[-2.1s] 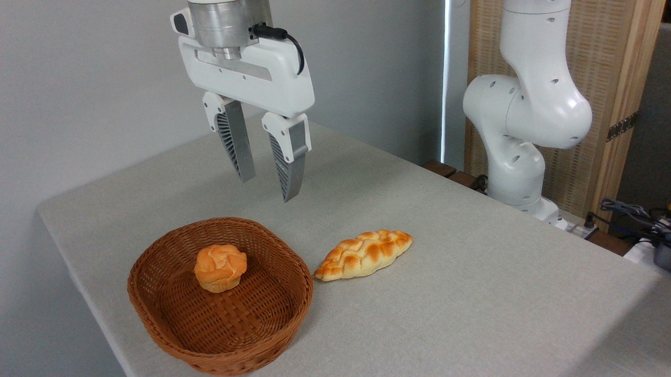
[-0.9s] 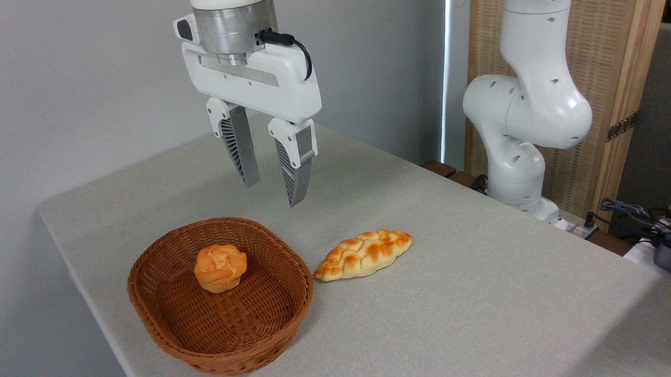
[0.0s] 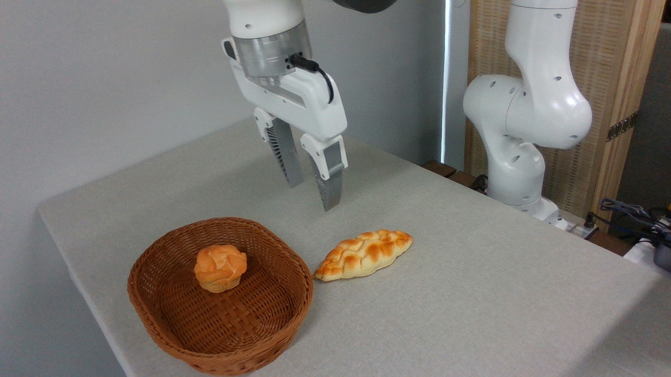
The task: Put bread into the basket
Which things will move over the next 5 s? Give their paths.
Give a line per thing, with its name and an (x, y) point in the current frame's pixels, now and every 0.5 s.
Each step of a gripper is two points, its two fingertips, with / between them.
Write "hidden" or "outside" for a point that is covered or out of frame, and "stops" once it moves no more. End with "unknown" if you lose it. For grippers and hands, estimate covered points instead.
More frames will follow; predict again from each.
robot gripper: (297, 185)/(331, 208) (320, 193)/(354, 215) (332, 207)/(366, 229) (342, 220)/(376, 240) (351, 232)/(384, 250) (359, 243)/(392, 260) (363, 248)/(396, 264) (363, 249)/(394, 267) (365, 249)/(391, 265) (365, 248)/(382, 259) (359, 238)/(373, 247)

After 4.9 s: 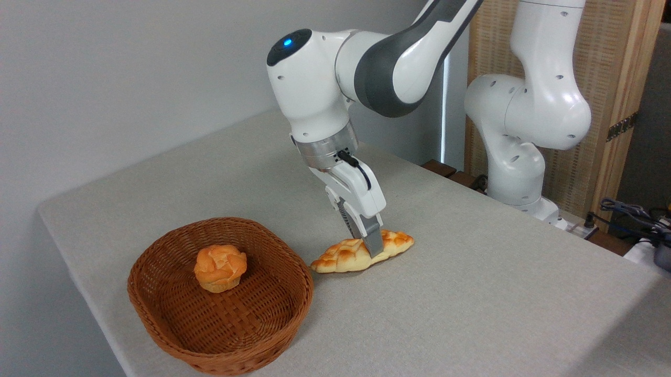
long braided bread: (362, 252) (343, 212) (265, 209) (254, 241) (244, 273) (233, 305) (235, 310) stops
robot gripper: (363, 247)/(377, 256) (344, 203)/(356, 212) (270, 202)/(283, 212) (260, 229)/(272, 238) (249, 255)/(261, 265) (238, 282)/(251, 292) (227, 254)/(249, 278) (218, 223)/(252, 252) (214, 190)/(255, 215) (237, 181)/(278, 204) (251, 182)/(292, 205)

